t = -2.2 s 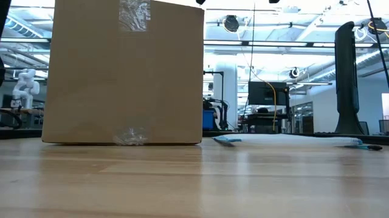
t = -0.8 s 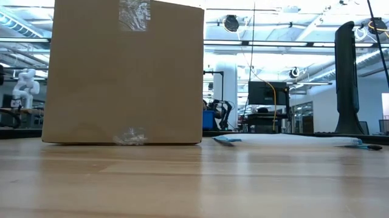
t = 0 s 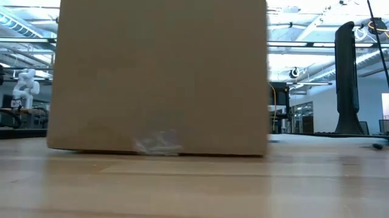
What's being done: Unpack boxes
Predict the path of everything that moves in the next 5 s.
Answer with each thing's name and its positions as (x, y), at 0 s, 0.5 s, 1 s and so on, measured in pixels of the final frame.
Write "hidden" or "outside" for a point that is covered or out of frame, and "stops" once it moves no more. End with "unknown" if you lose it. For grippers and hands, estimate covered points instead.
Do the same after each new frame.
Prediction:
brown cardboard box: (160, 64) (167, 63) (170, 63) (175, 62) (178, 62) (187, 61) (204, 57) (220, 53) (241, 50) (250, 48) (249, 48)

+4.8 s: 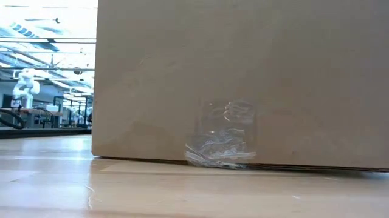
brown cardboard box: (249, 48) (249, 48) (249, 48) (235, 46) (202, 53) (190, 57) (190, 57) (190, 58) (191, 58) (208, 59) (225, 61)

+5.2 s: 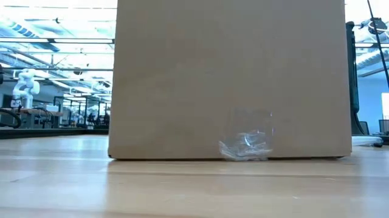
brown cardboard box: (229, 61) (233, 61) (224, 62) (217, 63) (215, 64) (215, 64) (218, 64) (222, 64) (222, 64) (221, 65) (217, 67)

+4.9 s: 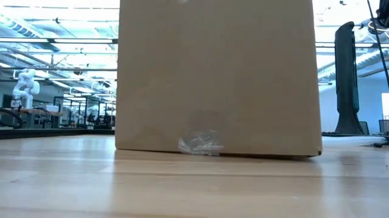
brown cardboard box: (217, 67) (216, 67) (234, 67) (252, 66) (270, 66) (247, 68) stops
white mesh pouch with blue zipper: (320, 142) (320, 142) (326, 143) (332, 143) (337, 144) stops

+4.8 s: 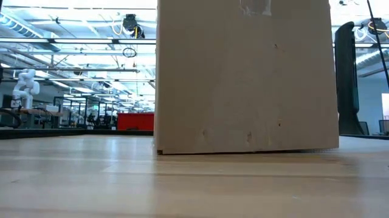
brown cardboard box: (245, 70) (244, 70) (241, 70) (239, 70) (238, 70) (237, 70) (236, 70) (226, 71) (217, 71) stops

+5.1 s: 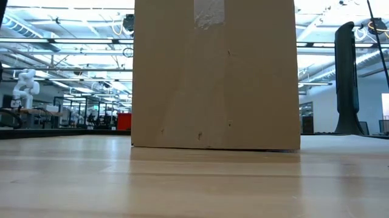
brown cardboard box: (215, 72) (215, 72) (215, 72) (215, 72) (215, 72) (215, 72) (202, 72) (202, 71) (210, 69) (219, 69) (219, 69)

